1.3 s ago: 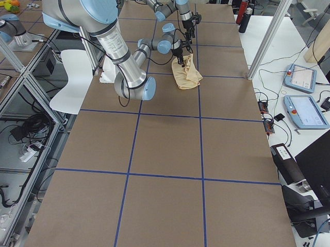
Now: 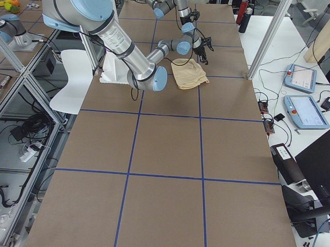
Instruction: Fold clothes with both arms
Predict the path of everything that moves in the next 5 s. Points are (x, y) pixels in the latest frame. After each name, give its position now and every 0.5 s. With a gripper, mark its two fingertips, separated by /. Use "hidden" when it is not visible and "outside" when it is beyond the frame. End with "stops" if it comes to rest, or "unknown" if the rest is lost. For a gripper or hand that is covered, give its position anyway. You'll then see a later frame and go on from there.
robot's left gripper: (192, 36)/(189, 42) (189, 28)/(185, 34) (191, 10)/(187, 16) outside outside outside outside outside stops
robot's right gripper: (207, 64)/(207, 64) (201, 63)/(201, 71) (191, 78)/(194, 88) (184, 117)/(188, 131) (168, 161)/(170, 179) (164, 159)/(165, 178) (164, 157)/(165, 175) stops

